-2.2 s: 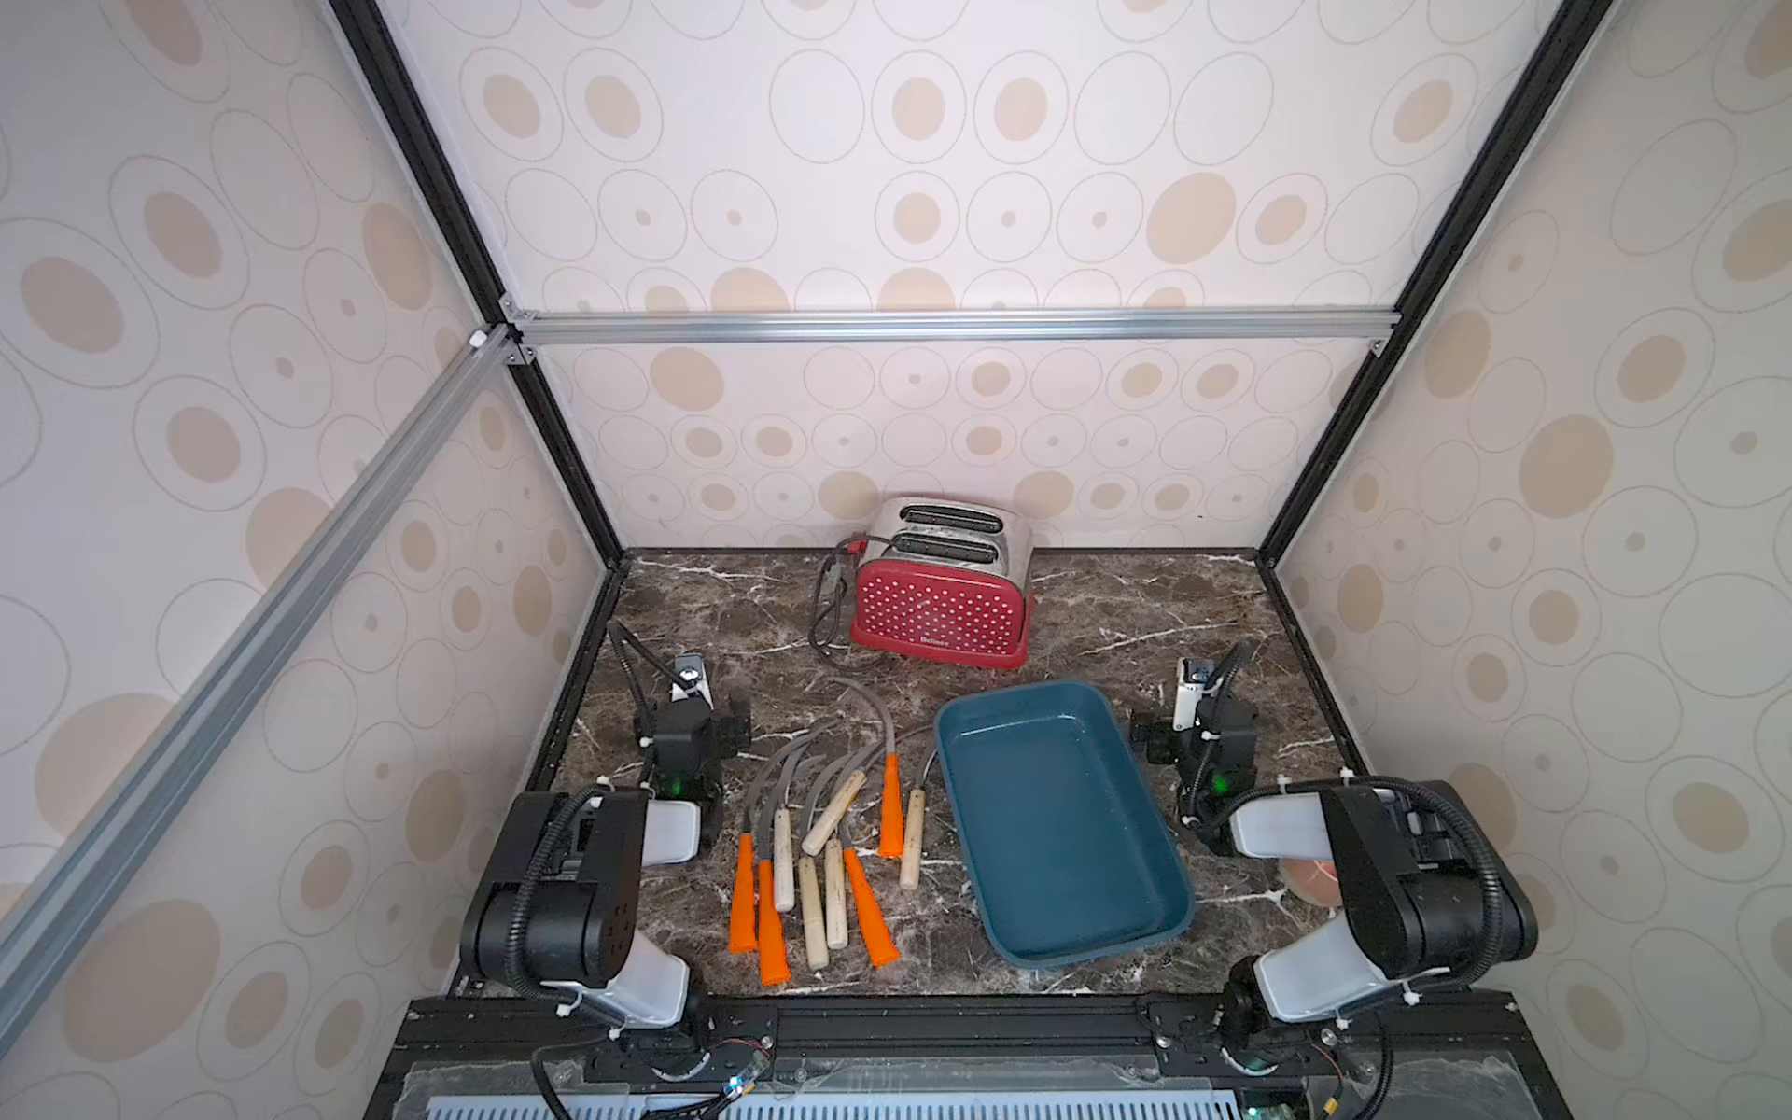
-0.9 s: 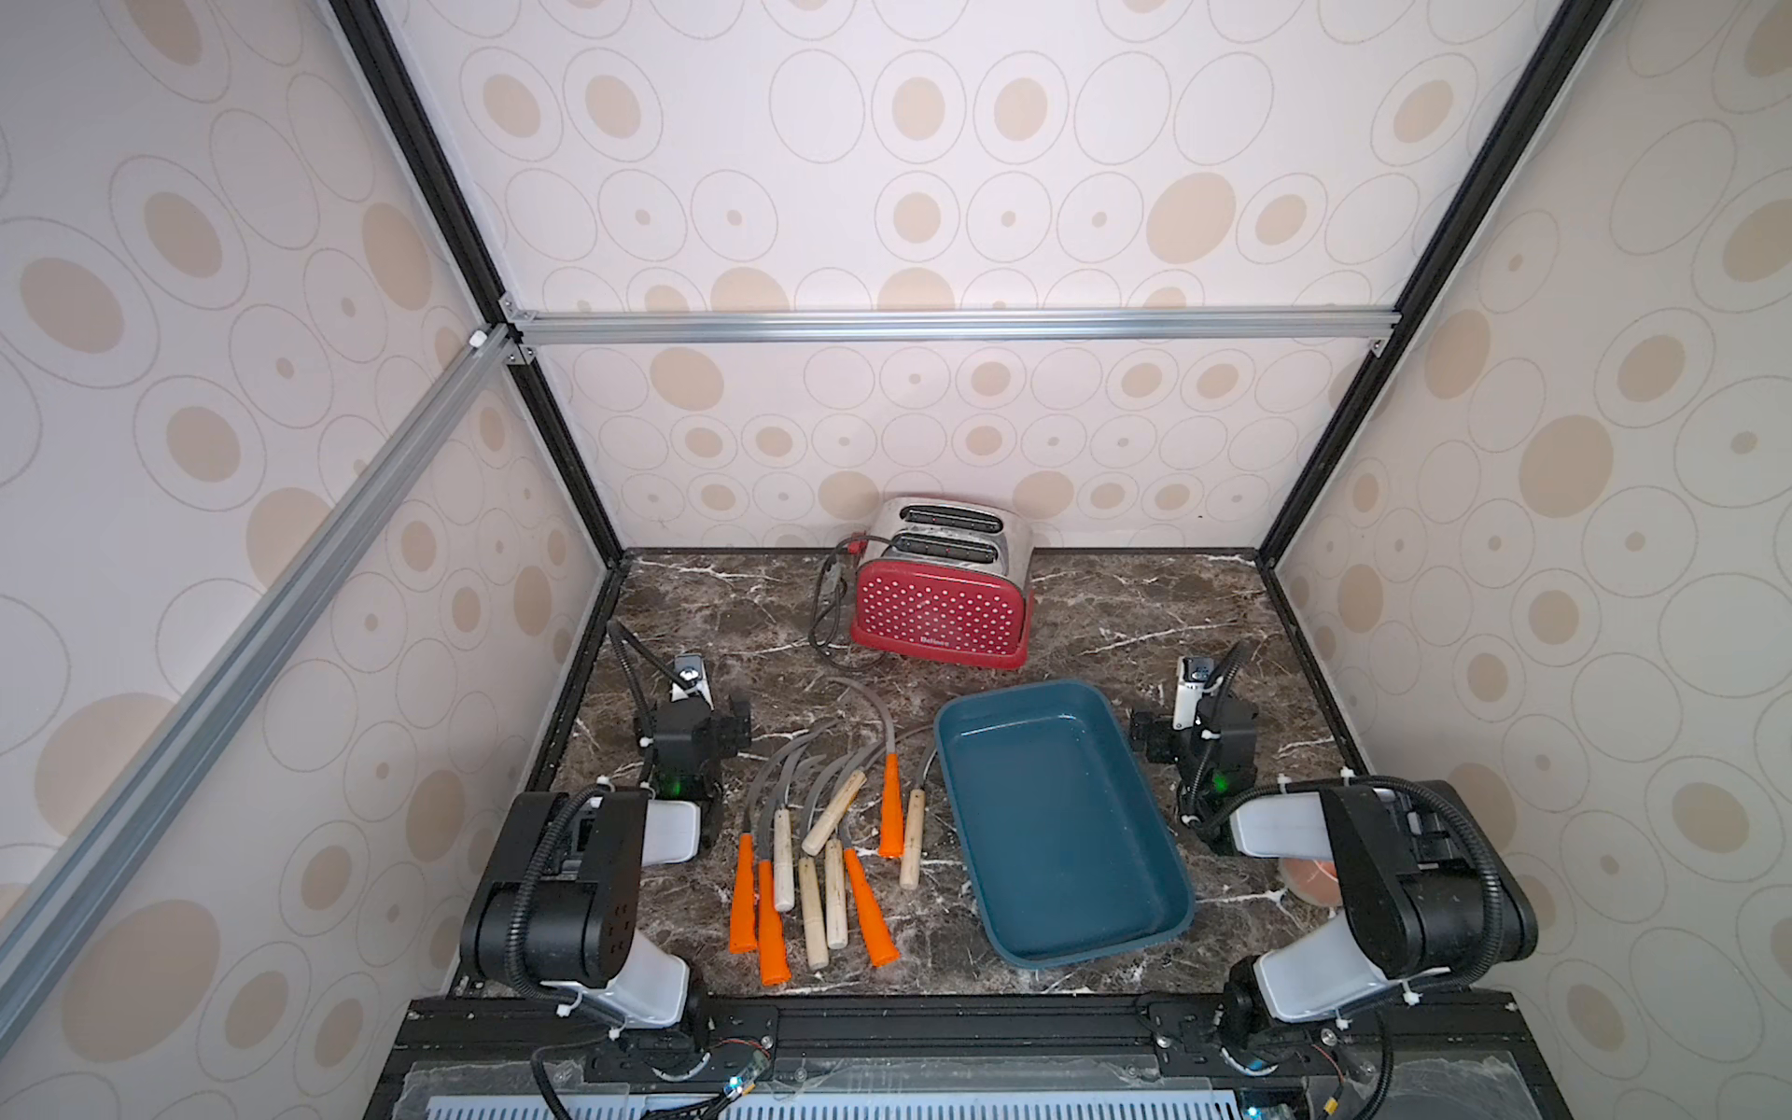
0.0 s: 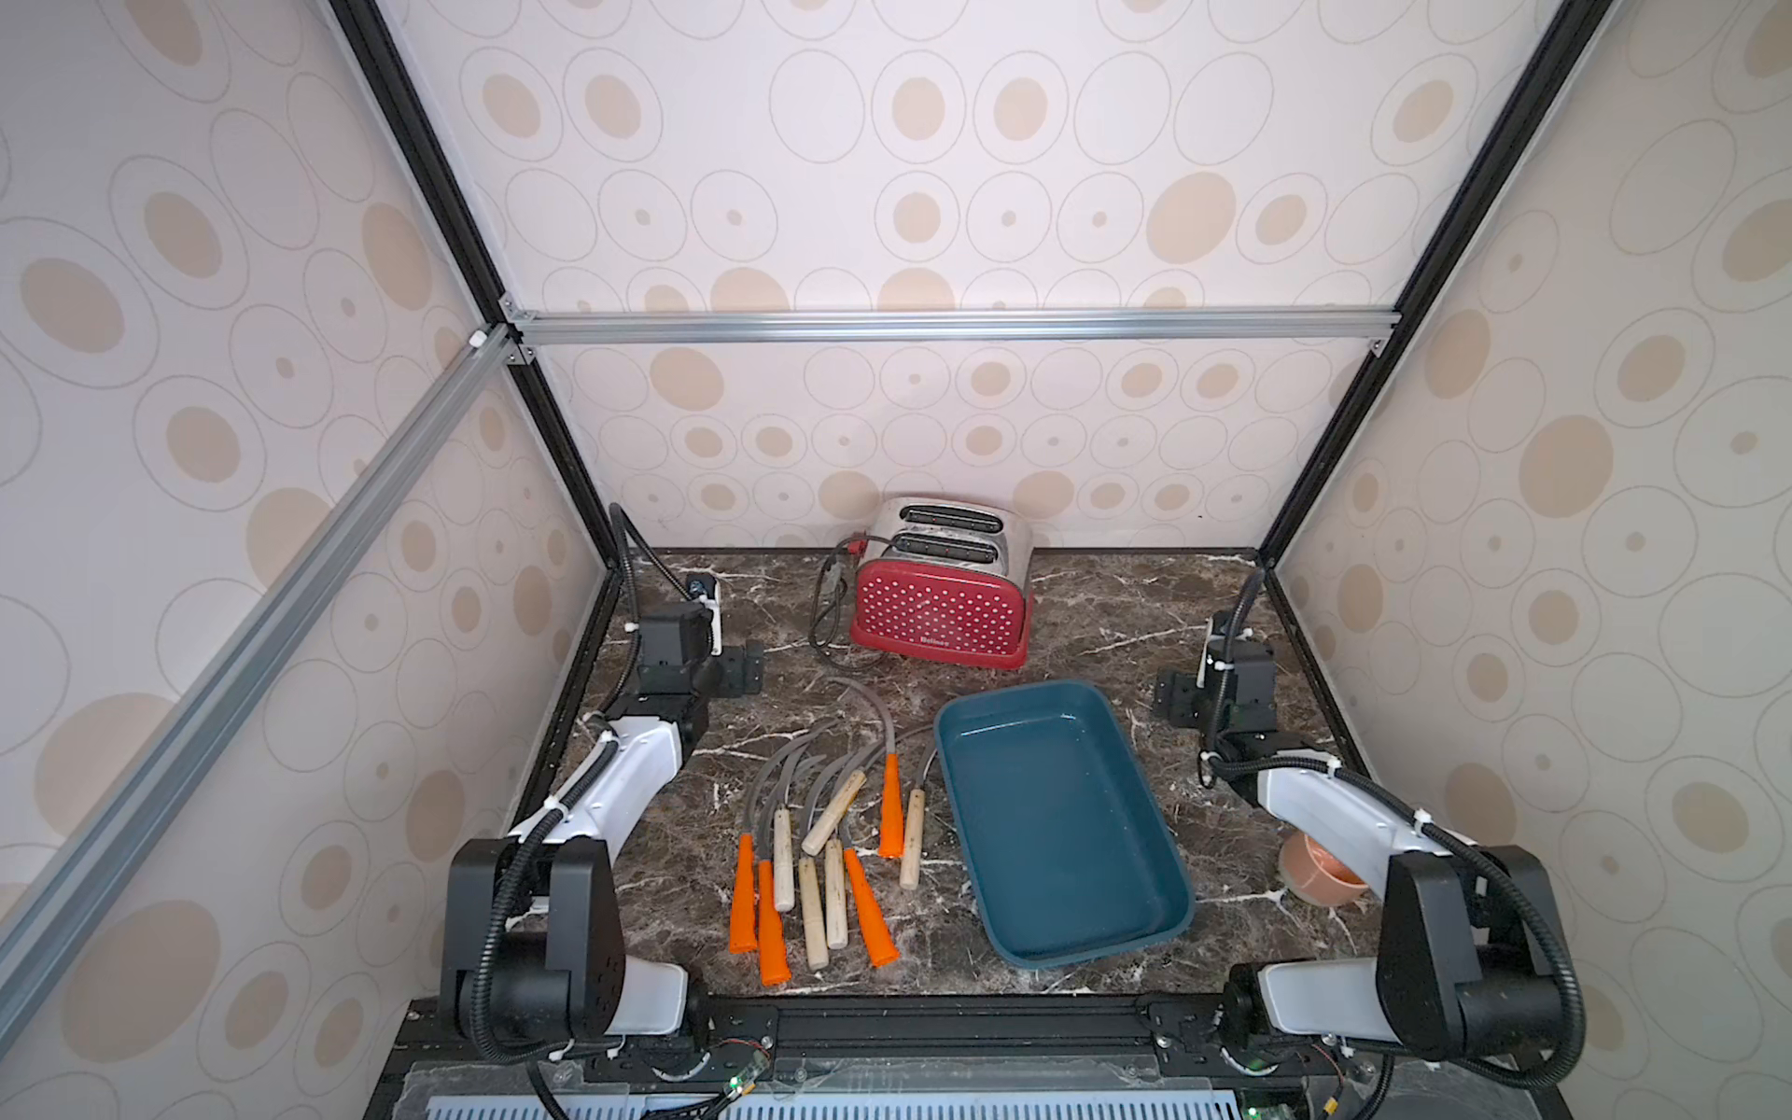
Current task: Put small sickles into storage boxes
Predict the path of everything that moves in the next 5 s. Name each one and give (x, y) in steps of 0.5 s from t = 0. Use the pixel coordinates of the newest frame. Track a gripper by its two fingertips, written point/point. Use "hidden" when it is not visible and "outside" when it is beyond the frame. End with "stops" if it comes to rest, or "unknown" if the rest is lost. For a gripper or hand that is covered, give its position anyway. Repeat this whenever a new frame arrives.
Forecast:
teal storage box: (1061, 823) (1061, 823) (1061, 823) (1061, 823) (1061, 823) (1061, 823) (1061, 823) (1074, 819) (1089, 815) stops
robot's left gripper: (683, 646)/(752, 647) (687, 620)/(759, 628) (679, 635)/(754, 640) (667, 645)/(743, 654) (630, 647)/(708, 658) (625, 676)/(705, 687) stops
robot's right gripper: (1170, 675)/(1236, 683) (1117, 647)/(1181, 653) (979, 683)/(1038, 671) (901, 710)/(946, 695) (853, 768)/(893, 744) (858, 778)/(891, 757) (850, 837)/(891, 813) (899, 859)/(943, 838) (921, 837)/(967, 818) (911, 829)/(954, 813) (905, 839)/(942, 826)

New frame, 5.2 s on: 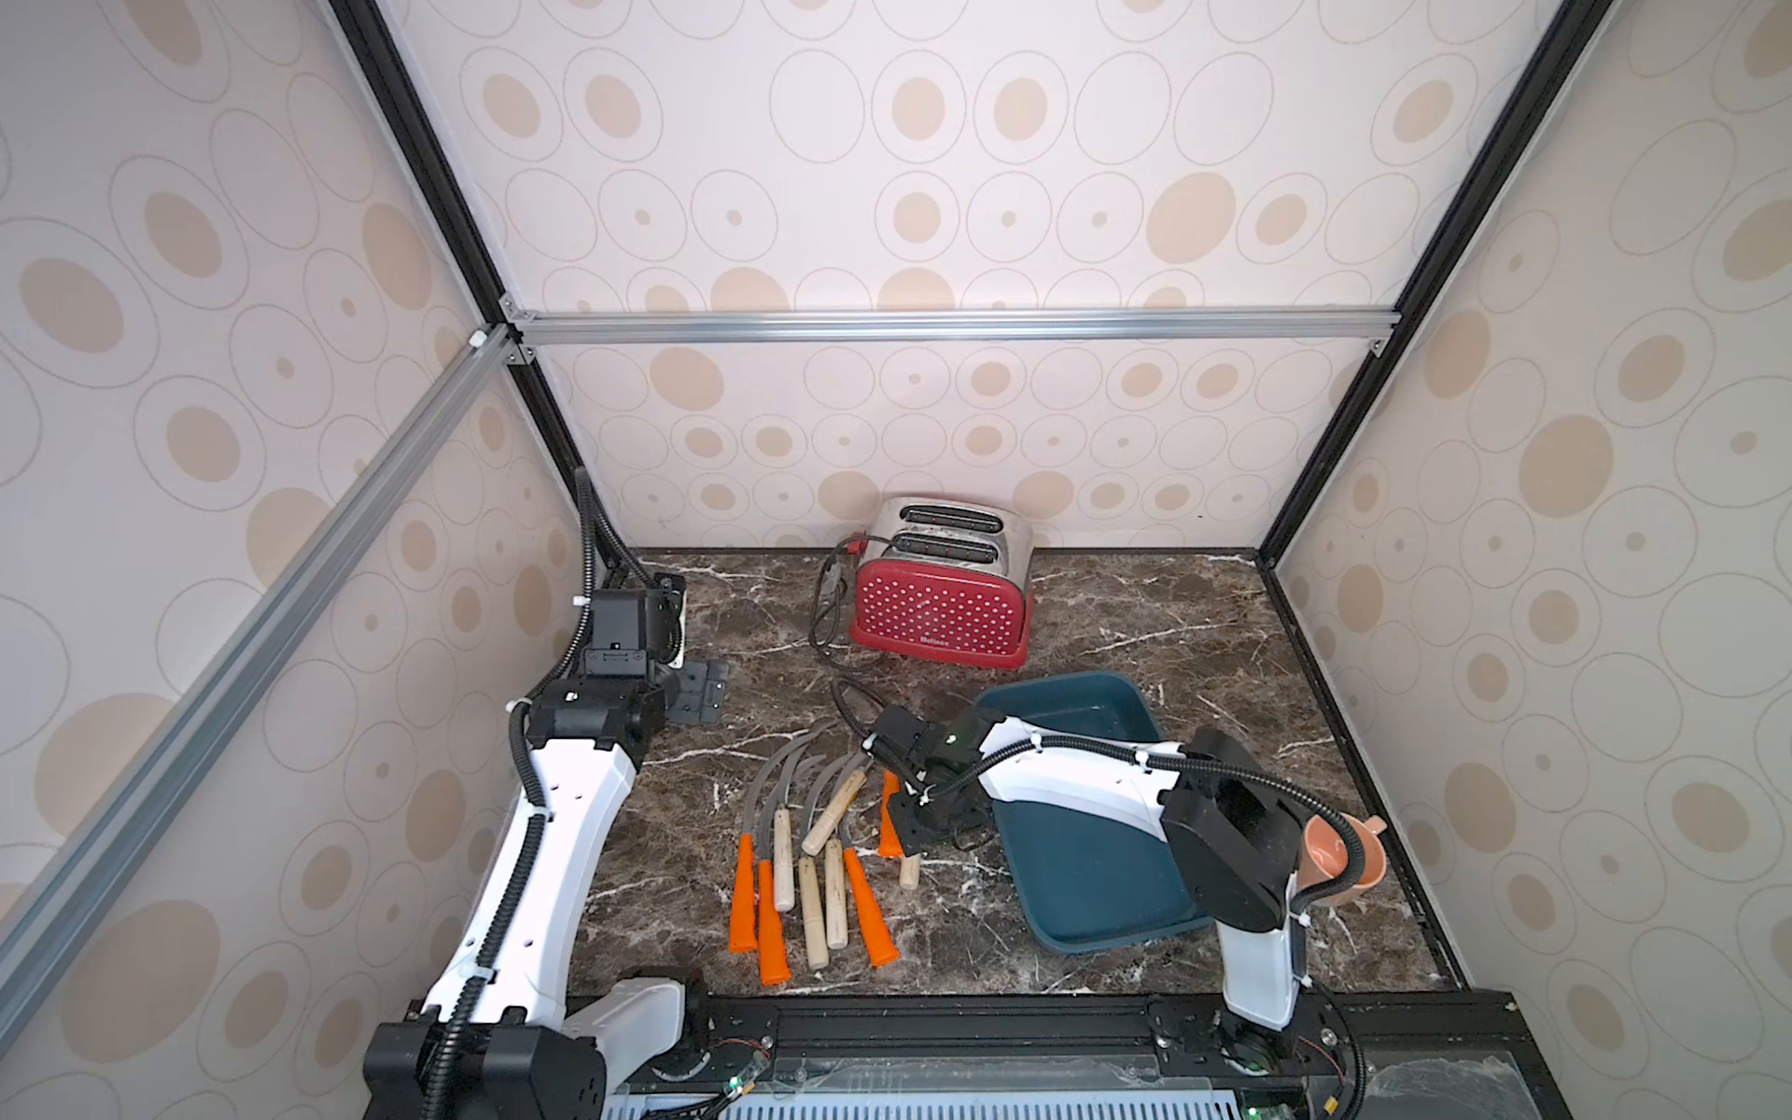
wooden-handled sickle: (916, 812) (916, 812) (915, 810) (914, 808) (913, 805) (914, 801) (915, 797) (913, 784) (993, 772) (1046, 787) (1052, 811)
robot's left gripper: (629, 672)/(711, 680) (633, 675)/(714, 684) (636, 676)/(717, 685) (640, 680)/(720, 689) (647, 680)/(727, 690) (665, 682)/(741, 693) (680, 684)/(754, 698) (680, 685)/(754, 699) (679, 662)/(754, 676) (686, 651)/(759, 659) (695, 658)/(767, 667)
robot's right gripper: (905, 841)/(941, 828) (903, 849)/(936, 836) (918, 861)/(946, 850) (917, 857)/(944, 846) (914, 853)/(939, 842) (921, 851)/(935, 844) (919, 843)/(933, 836) (918, 831)/(931, 824) (985, 807)/(1000, 800) (1056, 833)/(1072, 829) (1057, 851)/(1072, 847)

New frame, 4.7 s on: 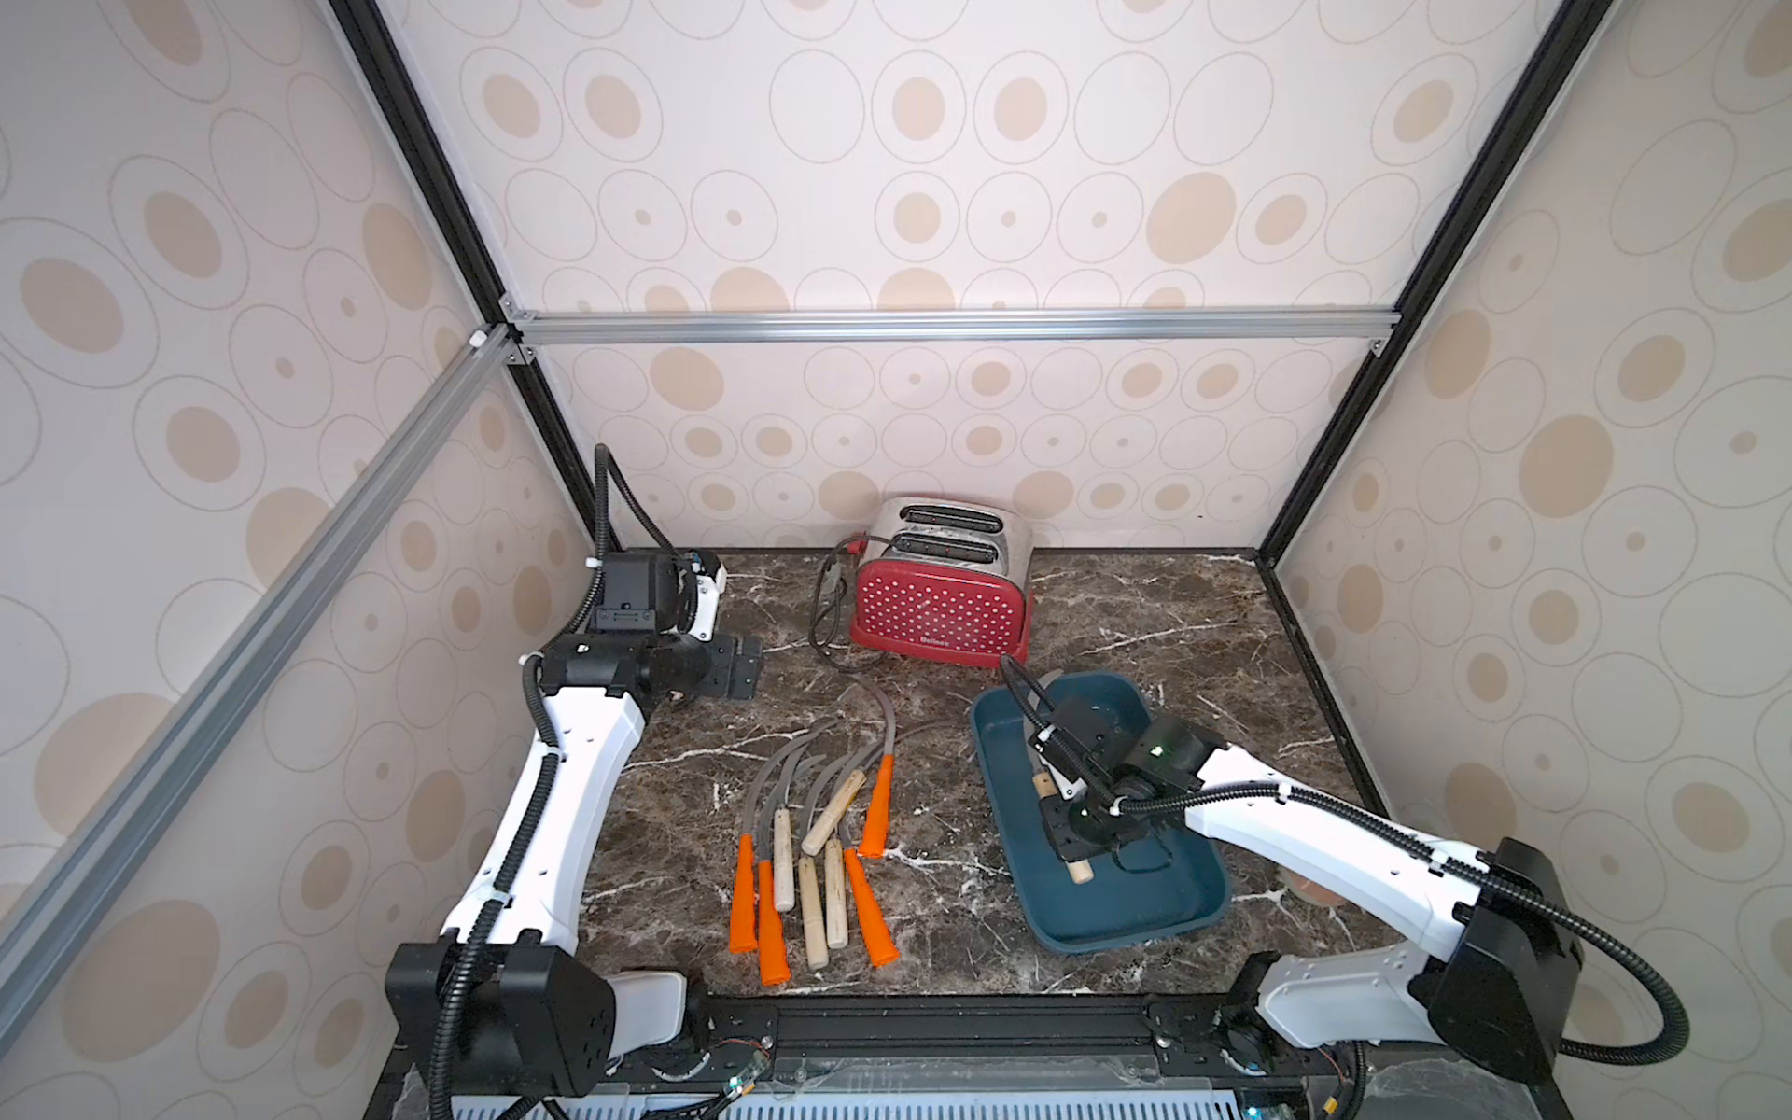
robot's left gripper: (691, 654)/(763, 662) (695, 657)/(767, 667) (695, 663)/(766, 676) (699, 666)/(769, 680) (697, 668)/(767, 683) (691, 661)/(763, 677) (691, 660)/(763, 676) (705, 681)/(774, 700) (696, 679)/(767, 698) stops
robot's right gripper: (1056, 840)/(1071, 836) (1050, 859)/(1065, 855) (1043, 871)/(1058, 868) (1036, 870)/(1066, 864) (1034, 814)/(1067, 809) (959, 744)/(992, 733) (935, 715)/(970, 703) (894, 748)/(921, 738) (870, 785)/(897, 775) (873, 787)/(904, 778) (873, 799)/(904, 792)

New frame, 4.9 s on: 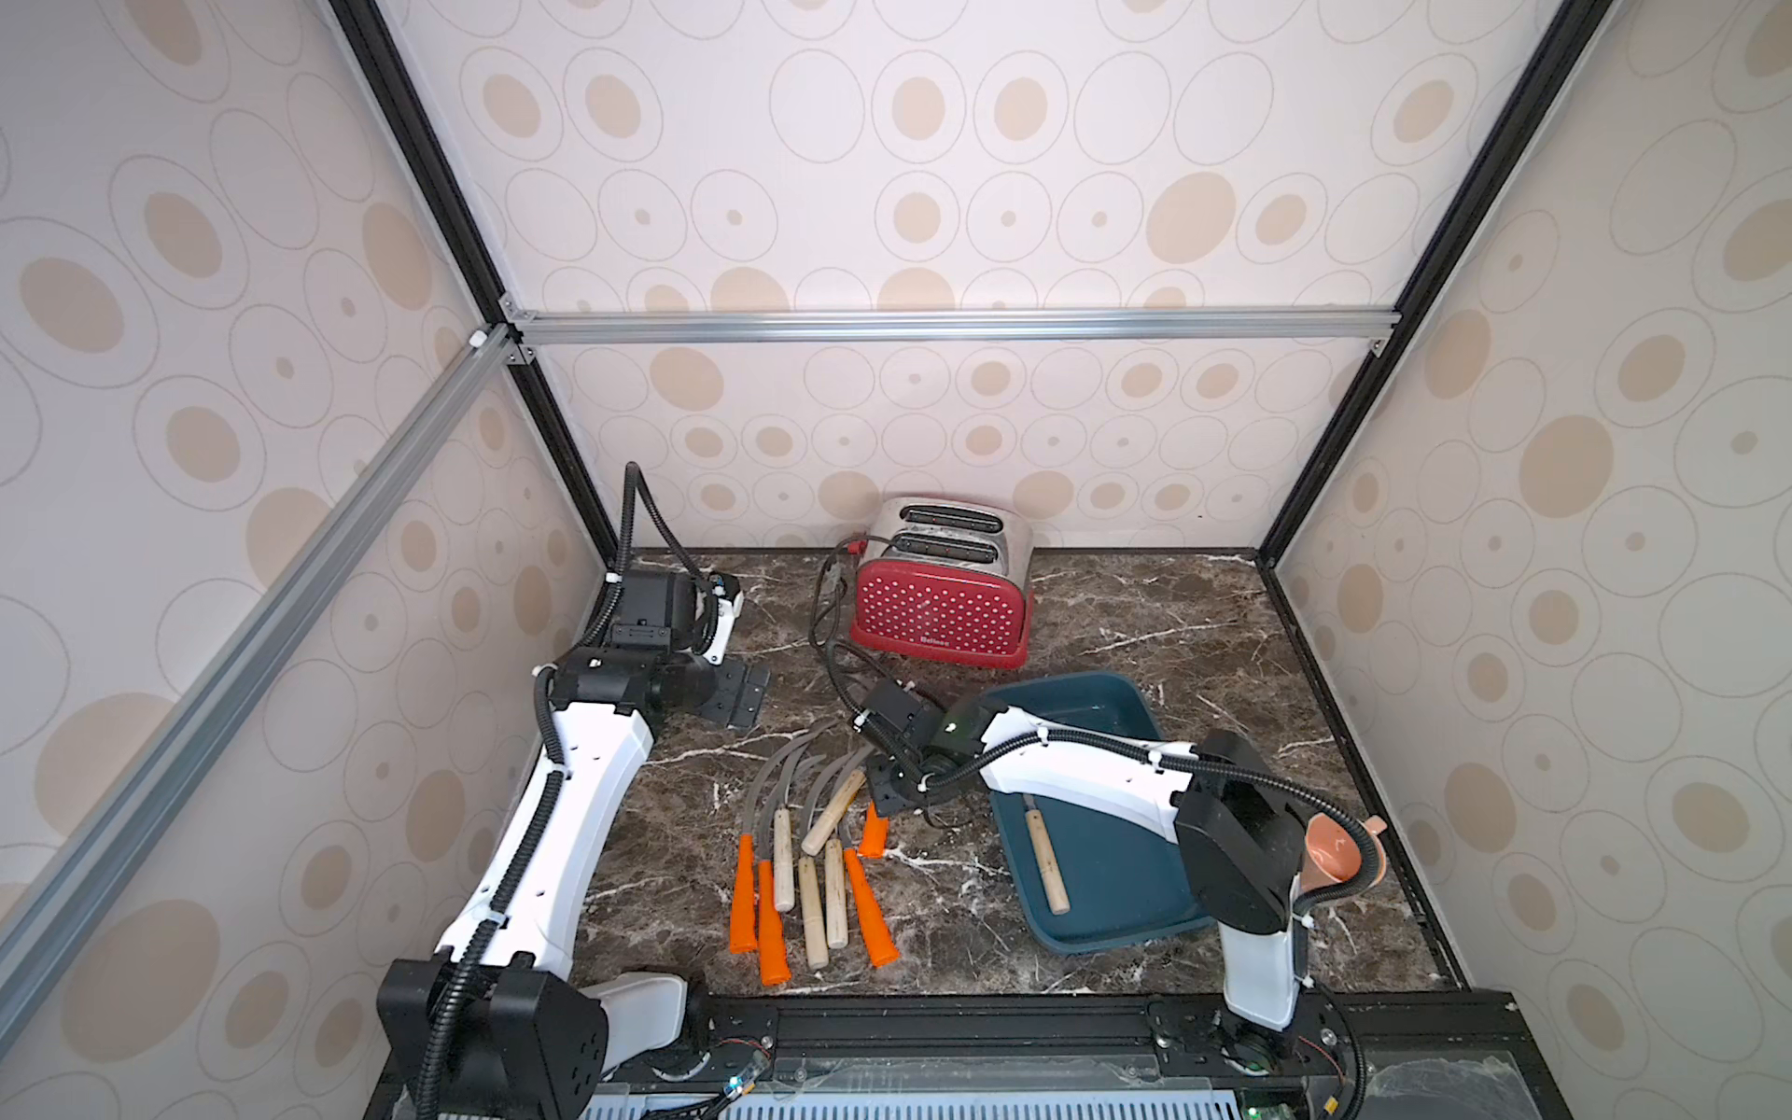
robot's right gripper: (876, 795)/(907, 789) (868, 811)/(900, 804) (863, 827)/(896, 819) (862, 831)/(895, 823) (870, 834)/(899, 827) (884, 841)/(909, 834) (894, 847)/(921, 838) stops

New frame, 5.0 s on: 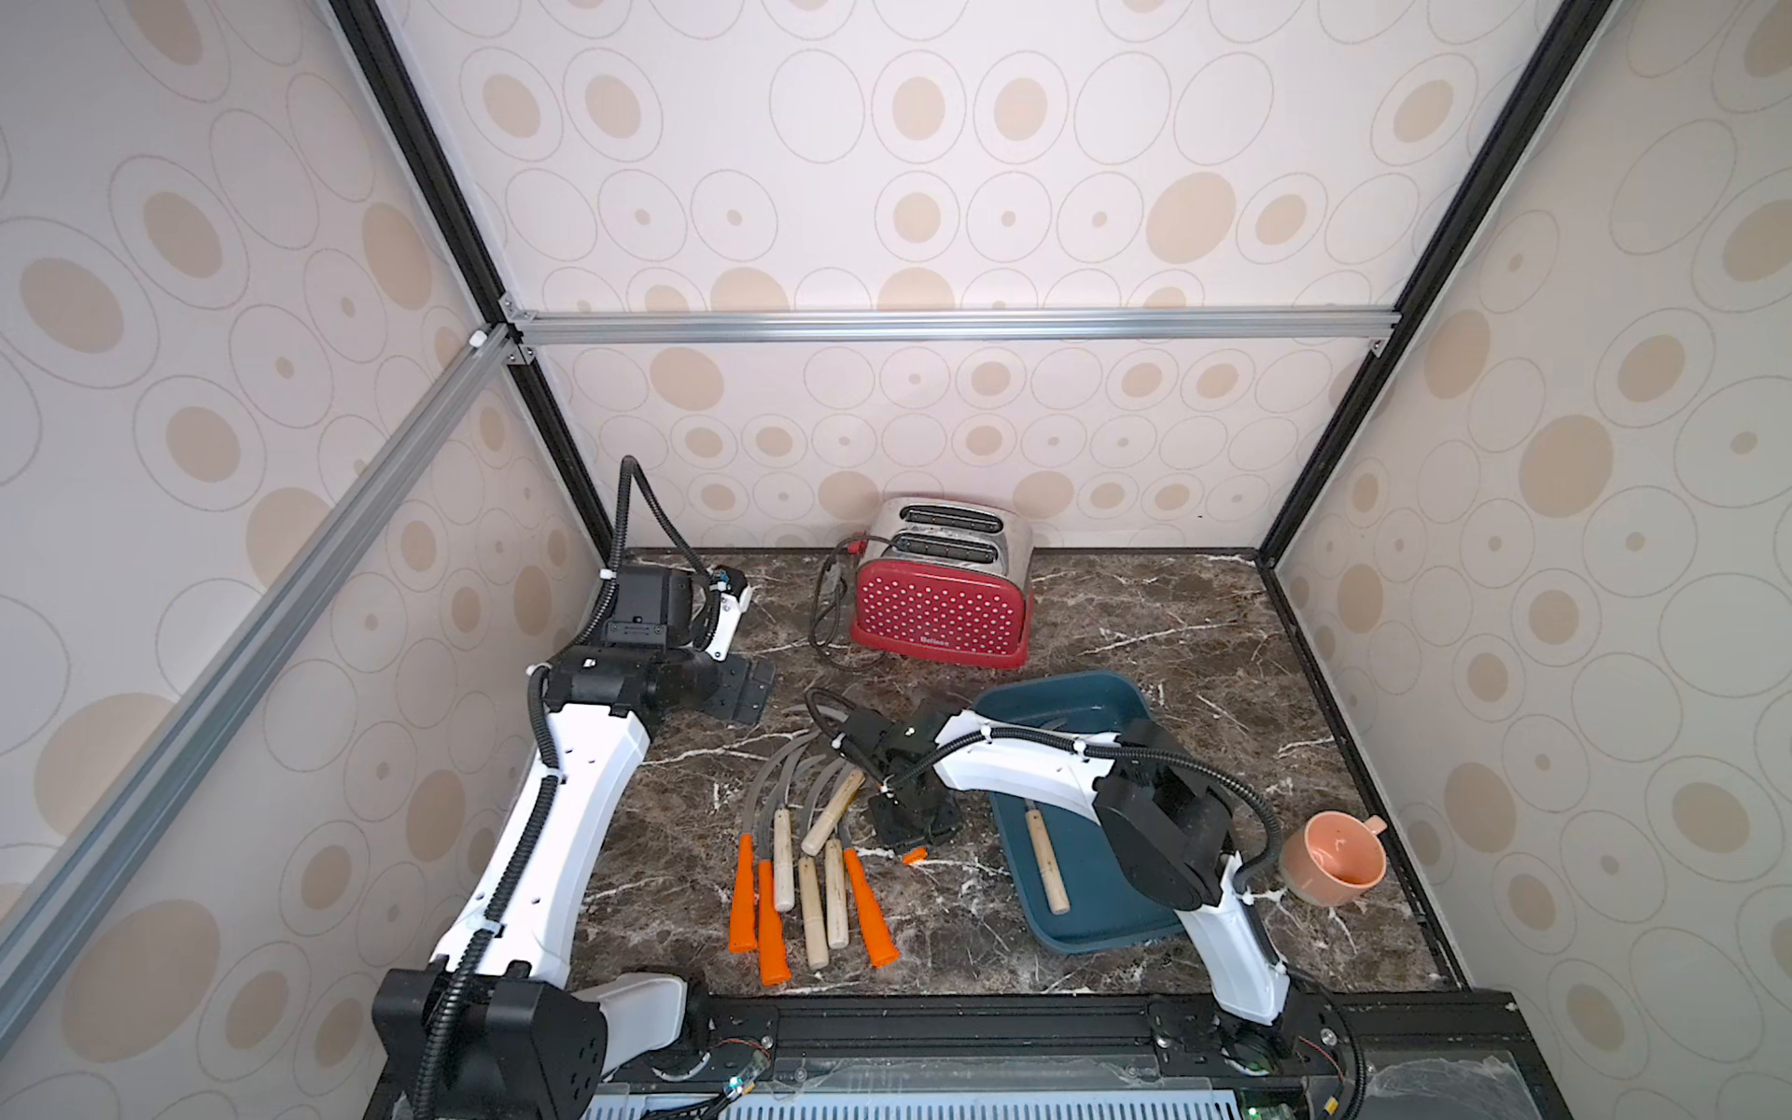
orange-handled sickle: (876, 787) (873, 785) (866, 780) (868, 771) (882, 766) (957, 768) (1072, 773) (1095, 812) (1100, 823) stops
robot's left gripper: (702, 663)/(773, 684) (700, 663)/(771, 684) (699, 658)/(771, 679) (694, 641)/(767, 662) (690, 634)/(765, 656) (689, 626)/(764, 648) (693, 631)/(767, 653) (698, 635)/(771, 657) (701, 636)/(773, 658) stops
robot's right gripper: (899, 848)/(916, 842) (890, 844)/(908, 838) (886, 845)/(904, 841) (879, 838)/(895, 836) (892, 837)/(907, 837) (970, 826)/(985, 826) (1078, 854)/(1095, 857) (1102, 883)/(1121, 887) stops

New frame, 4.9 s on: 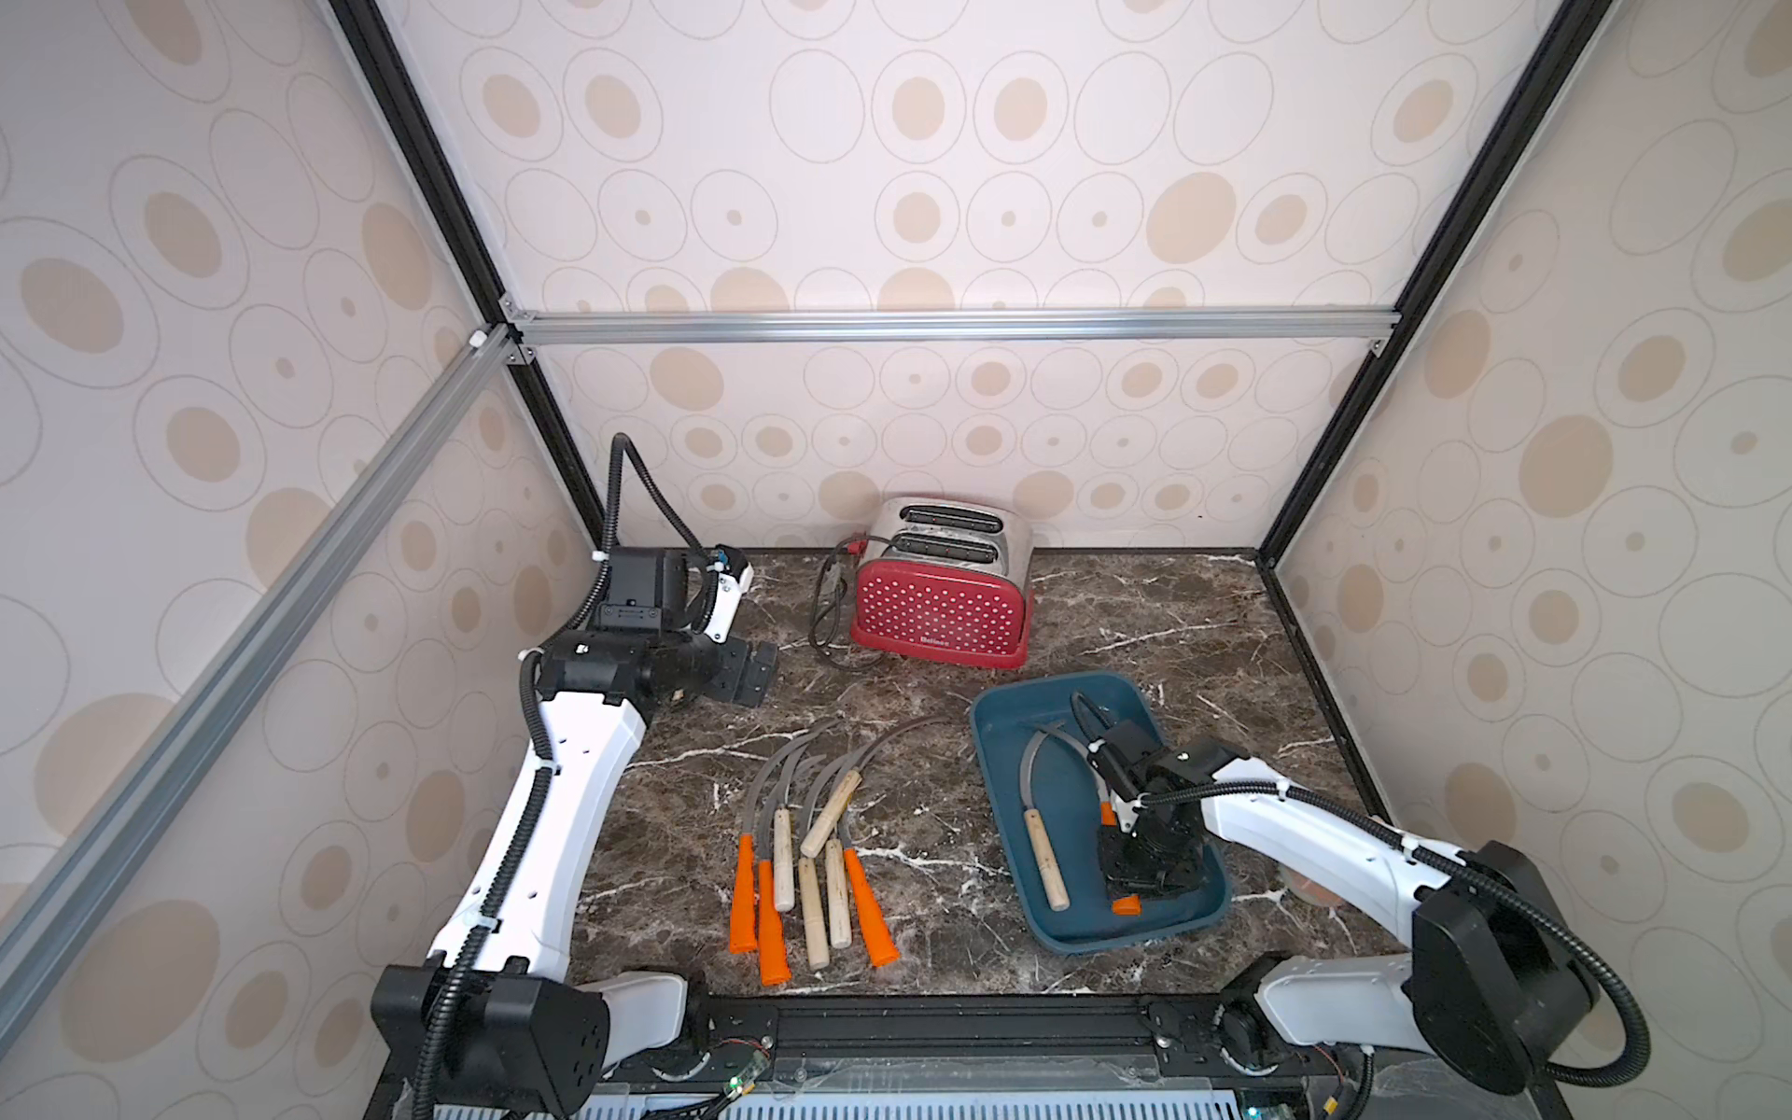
robot's left gripper: (708, 644)/(779, 666) (709, 646)/(780, 668) (710, 646)/(780, 668) (742, 671)/(808, 699) (799, 711)/(855, 750) (814, 743)/(870, 779) (787, 713)/(851, 744) (726, 659)/(800, 672) (682, 637)/(761, 638) (698, 647)/(772, 648) (700, 648)/(773, 650)
robot's right gripper: (1112, 893)/(1133, 894) (1109, 880)/(1139, 882) (1097, 815)/(1127, 819) (1041, 745)/(1067, 747) (1055, 755)/(1078, 757) (1069, 767)/(1091, 770) (1017, 769)/(1040, 768) (934, 790)/(962, 787) (845, 790)/(876, 790) (817, 811)/(849, 811) (811, 816)/(843, 816)

